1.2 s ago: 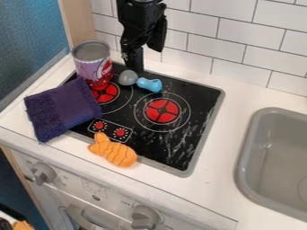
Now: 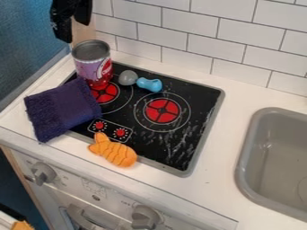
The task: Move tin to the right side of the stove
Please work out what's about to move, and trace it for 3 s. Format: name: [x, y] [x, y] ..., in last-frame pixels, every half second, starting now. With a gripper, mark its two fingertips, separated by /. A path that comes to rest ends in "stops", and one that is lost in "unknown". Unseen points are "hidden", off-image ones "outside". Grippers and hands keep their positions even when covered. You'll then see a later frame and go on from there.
purple and red tin can: [93, 64] [93, 65] [95, 66] [117, 73] [133, 84] [149, 99] [168, 117]
gray spoon with blue handle: [140, 82] [140, 82] [140, 82] [150, 82] [155, 83] hidden hidden
black robot gripper: [66, 42]/[85, 24] [63, 49]/[82, 33] [70, 66]/[91, 48] [91, 77]/[113, 59] [107, 88]/[130, 70] [124, 102]/[147, 82] [141, 118]/[170, 97]

